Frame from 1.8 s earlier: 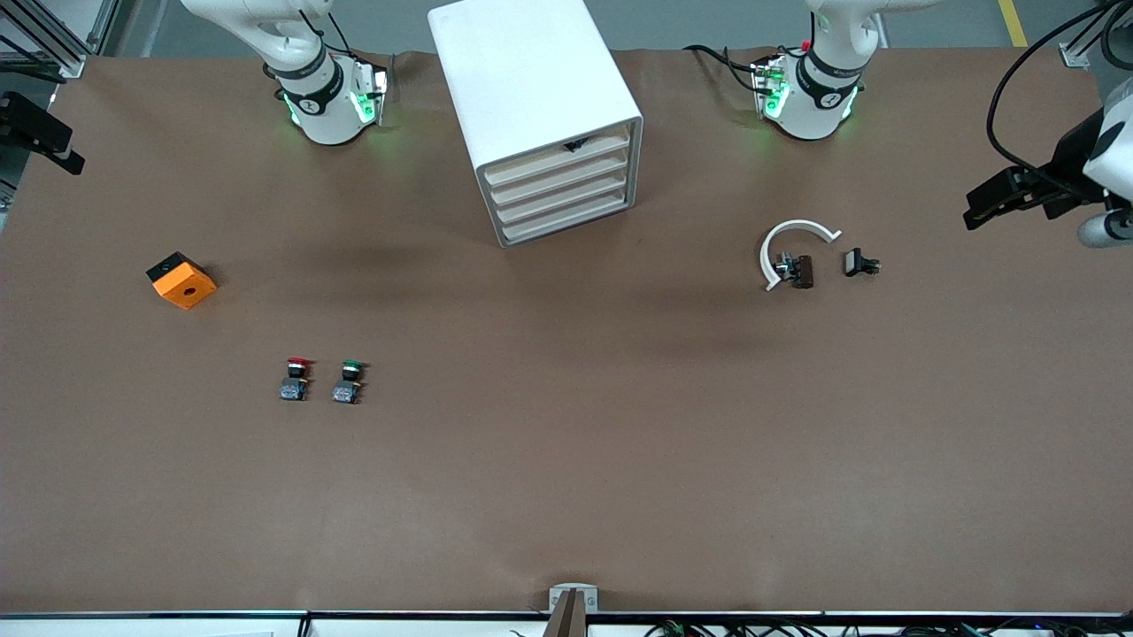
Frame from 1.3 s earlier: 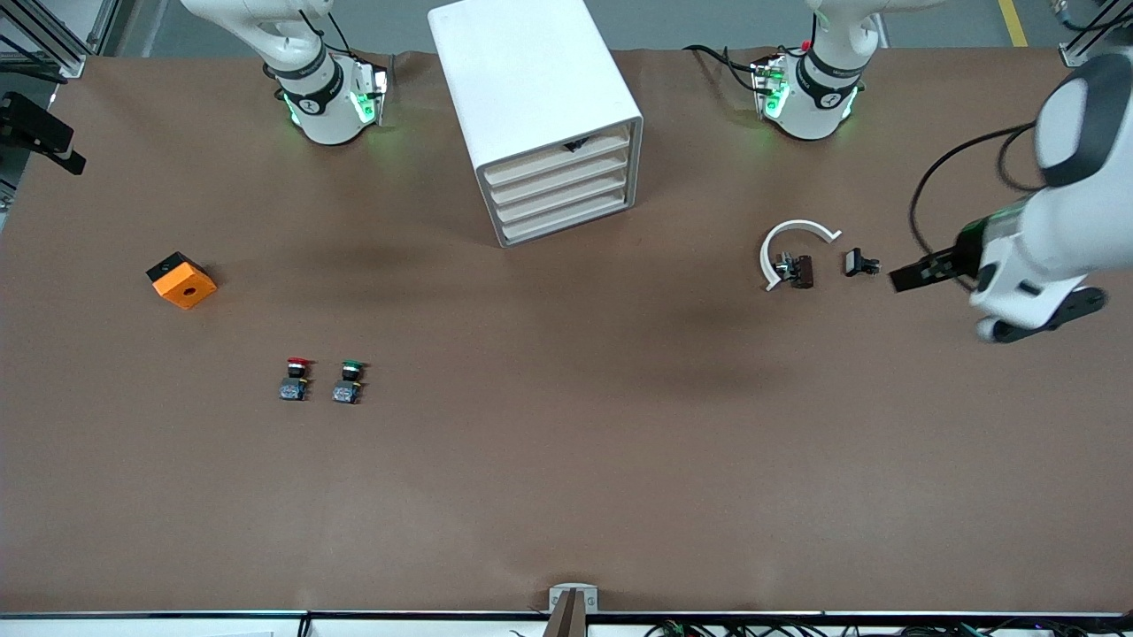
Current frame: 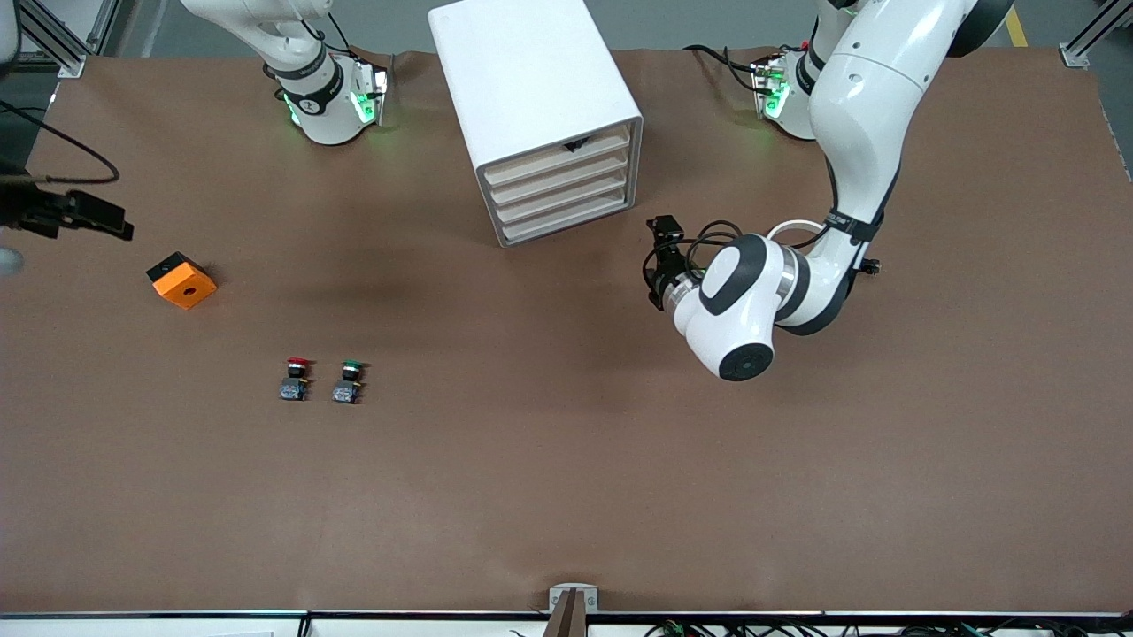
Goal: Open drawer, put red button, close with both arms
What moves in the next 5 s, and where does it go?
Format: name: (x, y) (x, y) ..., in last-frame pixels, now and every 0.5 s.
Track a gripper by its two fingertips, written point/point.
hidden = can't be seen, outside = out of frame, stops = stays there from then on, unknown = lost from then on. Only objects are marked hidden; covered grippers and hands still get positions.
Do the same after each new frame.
red push button: (296, 379) (296, 379) (296, 379) (296, 379) (296, 379) (296, 379) (296, 379) (304, 380) (342, 349) (471, 283) (554, 231)
white cabinet drawer: (547, 124) (547, 124) (547, 124) (547, 124) (547, 124) (559, 159) (577, 207) stops
robot's left gripper: (645, 266)/(648, 221) (607, 243)/(603, 204) (590, 211)/(585, 186) (585, 191)/(581, 171) (577, 178)/(576, 172) (592, 208)/(590, 202) (615, 256)/(614, 250) (632, 294)/(625, 261) (696, 328)/(695, 277) (767, 329)/(778, 268) (780, 313)/(816, 261)
robot's right gripper: (60, 233)/(129, 235) (89, 302)/(153, 305) (180, 350)/(231, 354) (228, 379)/(276, 382) (254, 387)/(300, 391) (265, 384)/(308, 390) (278, 386)/(311, 390) (294, 389)/(313, 392) (325, 359)/(344, 368) (464, 290)/(481, 305) (546, 227)/(562, 242)

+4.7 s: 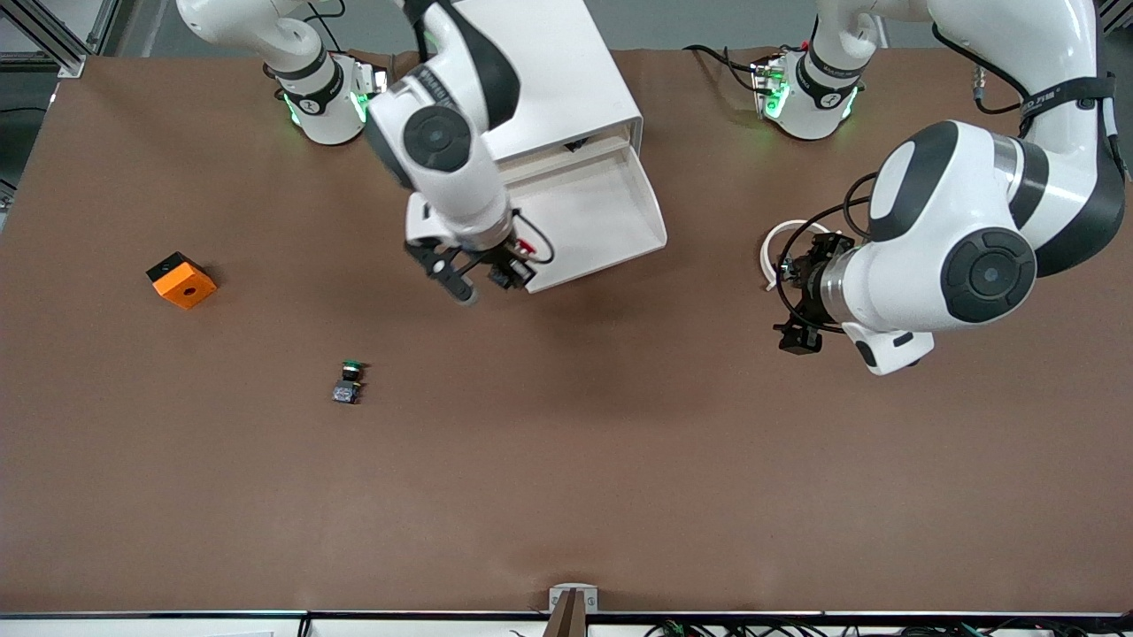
red push button: (515, 260) (574, 216) (596, 225) (602, 228) (607, 229) (611, 230) hidden hidden hidden hidden hidden
white cabinet drawer: (577, 211) (577, 211) (577, 211) (577, 211) (577, 211) (576, 208) (571, 196) (566, 185) (554, 144) (548, 126) (547, 124)
robot's left gripper: (780, 326)/(798, 266) (787, 304)/(829, 258) (765, 288)/(813, 256) (716, 286)/(764, 263) (680, 298)/(725, 277) (656, 301)/(699, 280) (618, 288)/(659, 266) (595, 269)/(636, 248) (562, 229)/(604, 210) (544, 203)/(585, 185) (562, 244)/(602, 219)
robot's right gripper: (499, 268)/(515, 283) (558, 216)/(574, 231) (580, 224)/(594, 239) (592, 229)/(606, 244) (597, 211)/(624, 238) (590, 210)/(629, 241) (537, 225)/(592, 238) (432, 266)/(495, 271) (260, 309)/(328, 310) (119, 289)/(186, 288) (45, 275)/(111, 272)

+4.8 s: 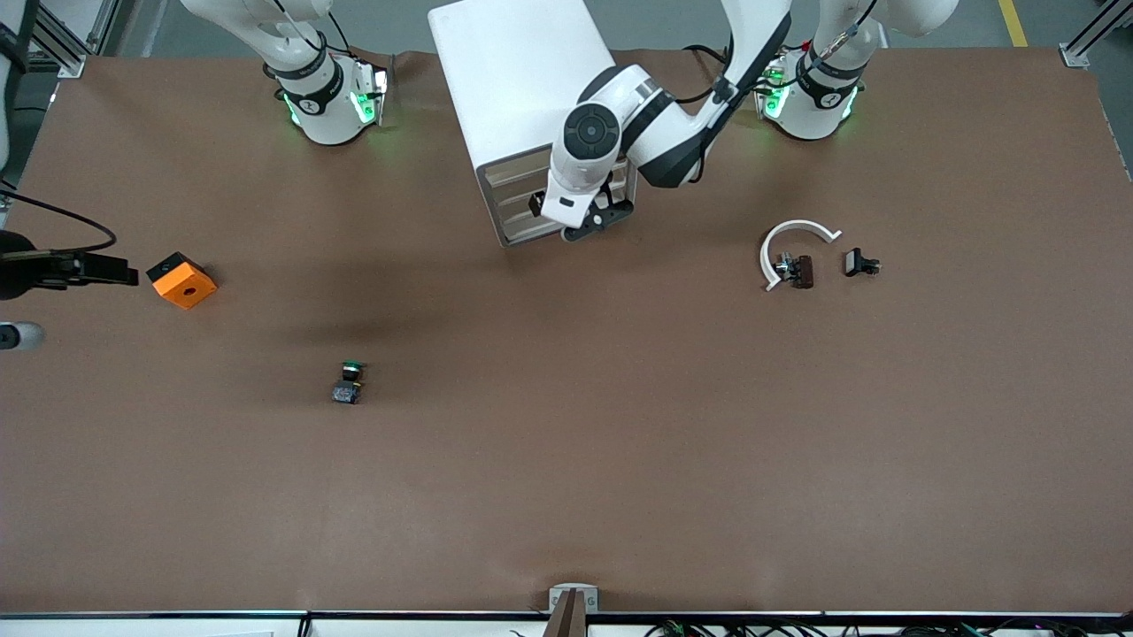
robot's left gripper: (546, 208)/(587, 189) (611, 296)/(650, 265) (713, 336)/(757, 301) (843, 305)/(896, 273) (944, 255)/(1005, 226) (971, 213)/(1046, 201) (967, 188)/(1045, 181) (961, 188)/(1038, 181) stops
robot's right gripper: (68, 281)/(134, 277) (42, 274)/(108, 271) (16, 274)/(87, 272) outside/(77, 259) outside/(74, 239) outside/(60, 224) outside/(46, 201) outside/(53, 204) outside/(69, 183) outside/(76, 180) (6, 180)/(82, 180)

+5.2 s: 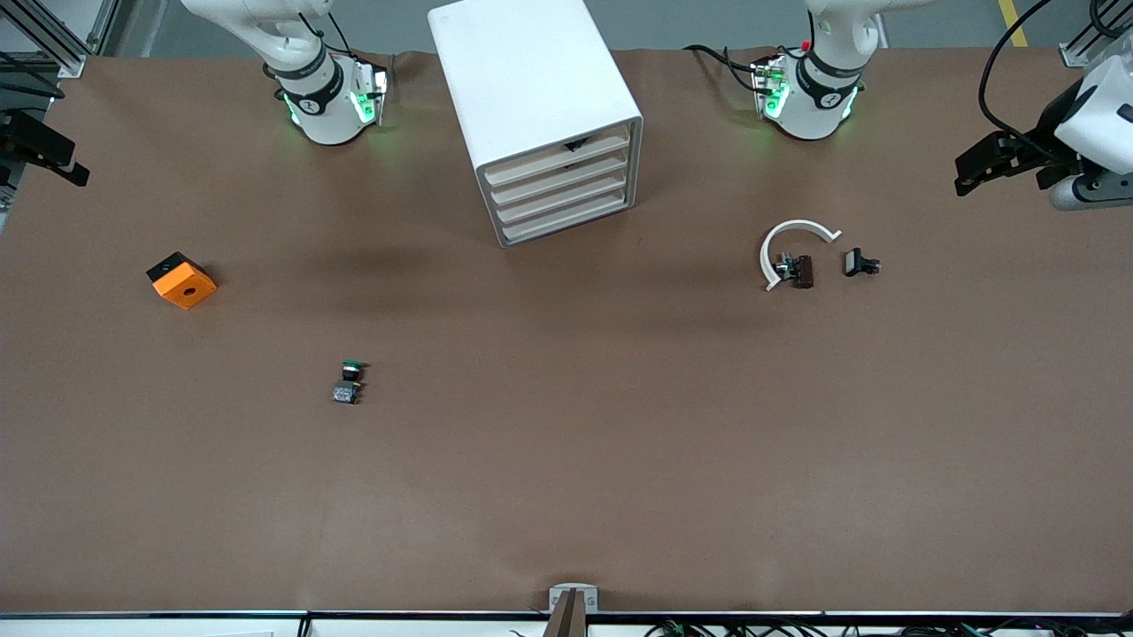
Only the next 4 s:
robot's left gripper: (960, 190)/(1036, 183) (965, 190)/(1041, 183) (967, 194)/(1043, 187) (965, 197)/(1041, 191) (967, 200)/(1043, 193) (967, 201)/(1043, 194) (967, 203)/(1042, 196) (970, 212)/(1046, 206) unknown

